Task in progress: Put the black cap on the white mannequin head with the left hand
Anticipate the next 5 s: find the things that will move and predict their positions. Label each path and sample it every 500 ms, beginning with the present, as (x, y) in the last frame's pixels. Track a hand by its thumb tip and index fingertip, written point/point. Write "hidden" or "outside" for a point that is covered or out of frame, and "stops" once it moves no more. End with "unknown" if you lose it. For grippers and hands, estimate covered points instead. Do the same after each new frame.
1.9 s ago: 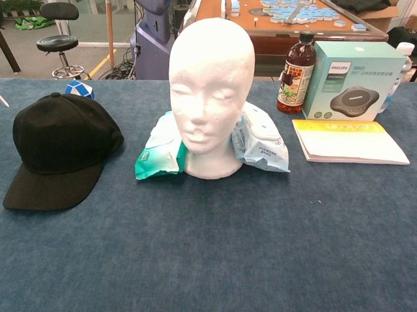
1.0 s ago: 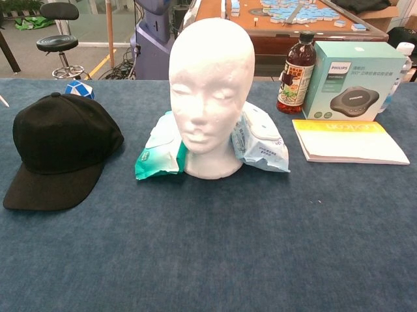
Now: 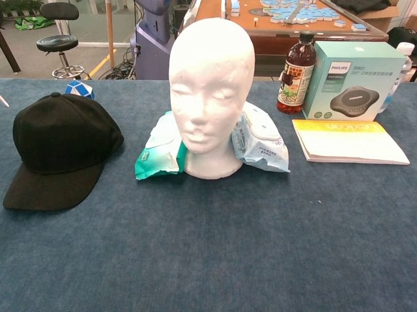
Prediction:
black baseball cap: (63, 150) (63, 150) (63, 150) (63, 150) (63, 150) (63, 150) (65, 146) (69, 129) (71, 121) (72, 108) (65, 96)
left robot hand: outside (0, 216)/(1, 183) (6, 219)/(11, 188) (12, 220)/(20, 191) (18, 220)/(24, 192) (22, 215)/(24, 189) (27, 205)/(27, 179) (31, 179)/(29, 148) (32, 162)/(29, 142) (26, 138)/(24, 130) (13, 103)/(10, 94)

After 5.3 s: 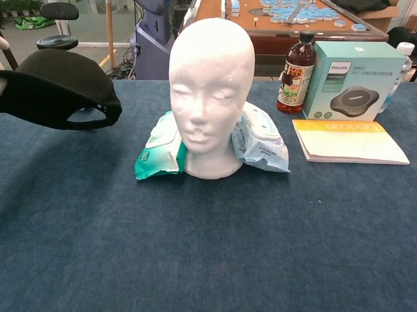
black baseball cap: (60, 90) (53, 70) (77, 28) (122, 5) (160, 6) (186, 13) (208, 27) (220, 51) (212, 55) stops
left robot hand: (5, 81)/(0, 70) outside outside outside outside (196, 0)/(199, 0) (221, 15)/(223, 11) (222, 51)/(220, 38) (206, 88)/(205, 77) (185, 112)/(208, 34) (115, 120)/(134, 33)

